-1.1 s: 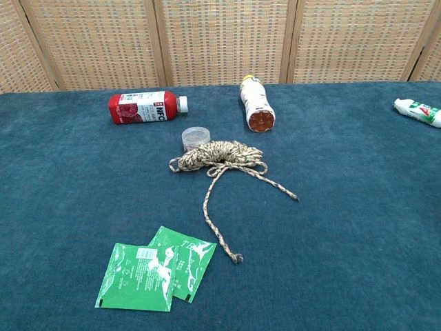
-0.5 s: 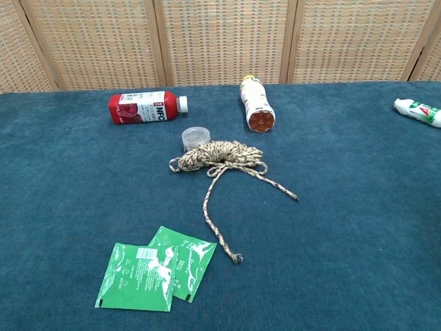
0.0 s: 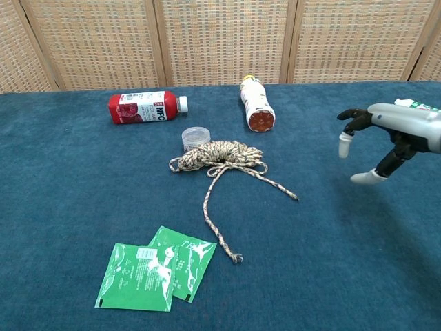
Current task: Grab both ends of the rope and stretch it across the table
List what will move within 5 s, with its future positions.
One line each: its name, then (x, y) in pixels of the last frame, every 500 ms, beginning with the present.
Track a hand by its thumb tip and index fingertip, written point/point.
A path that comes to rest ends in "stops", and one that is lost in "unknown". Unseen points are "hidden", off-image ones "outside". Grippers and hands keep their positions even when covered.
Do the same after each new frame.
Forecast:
left robot hand: outside outside outside outside outside outside (37, 188)/(95, 88) (155, 208)/(184, 176) (197, 237)/(220, 214) (209, 248)/(225, 232) (208, 249)/(224, 233)
right robot hand: (352, 179)/(343, 157) (313, 187)/(308, 173) (293, 196)/(289, 184) (289, 200)/(286, 189) (292, 198)/(292, 190) (296, 191)/(298, 185) (300, 179)/(302, 172) (299, 179)/(301, 173) (299, 180)/(301, 175) (301, 182)/(303, 177) (305, 184)/(307, 178)

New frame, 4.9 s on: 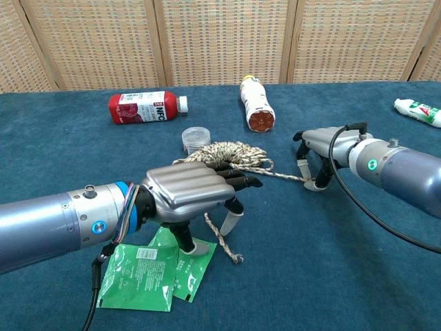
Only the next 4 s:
braided rope bundle: (225, 163) (226, 163) (226, 163) (226, 163) (226, 163) (225, 161) (210, 154) (216, 163) (216, 169)
green tea packet with barcode: (139, 277) (143, 279) (168, 290) (174, 287) stops
green packet with TEA lettering: (176, 263) (180, 262) (187, 261) (191, 257) stops
left robot hand: (207, 250)/(223, 234) (215, 244)/(230, 230) (210, 235)/(225, 221) (218, 230)/(227, 223) (216, 227)/(221, 223) (196, 203)/(201, 199) (97, 146)/(103, 141) (33, 134)/(37, 131) (29, 141)/(50, 128)
right robot hand: (305, 184)/(307, 179) (306, 183)/(308, 177) (306, 182)/(308, 177) (305, 182)/(307, 177) (305, 184)/(306, 179) (305, 179)/(307, 173) (324, 154)/(327, 149) (368, 150)/(371, 144) (376, 153)/(373, 146)

